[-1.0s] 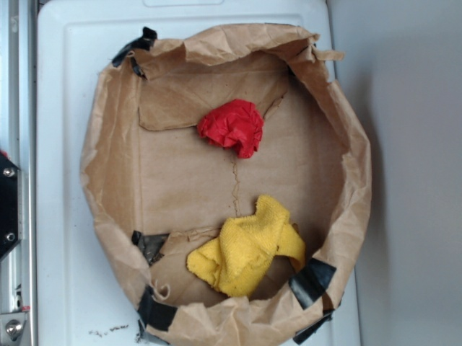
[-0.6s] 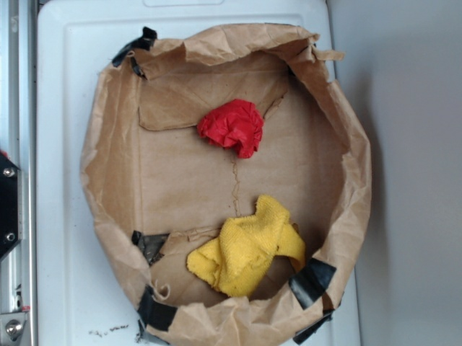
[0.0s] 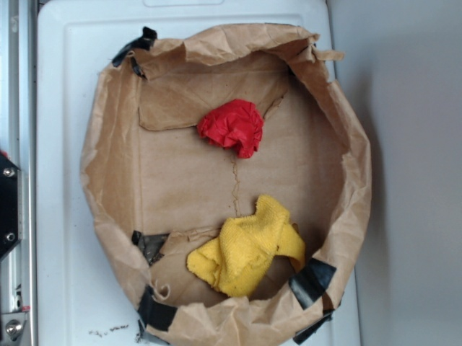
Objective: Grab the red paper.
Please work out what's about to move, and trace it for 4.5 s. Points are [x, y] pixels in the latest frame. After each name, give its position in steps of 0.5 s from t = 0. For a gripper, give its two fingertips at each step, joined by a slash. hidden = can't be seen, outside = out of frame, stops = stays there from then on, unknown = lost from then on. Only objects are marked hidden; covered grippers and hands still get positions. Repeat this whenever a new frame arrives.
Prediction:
crumpled red paper: [233, 127] [233, 127] hidden hidden hidden hidden [233, 127] [243, 127] [240, 132] hidden
black robot gripper: outside [148, 231]/[141, 123] [196, 221]/[179, 123] [223, 215]/[195, 124] [239, 186]/[199, 111] [257, 167]/[219, 100] [247, 153]/[214, 95] [261, 146]/[234, 106] [253, 150]/[232, 115] [244, 167]/[222, 131]

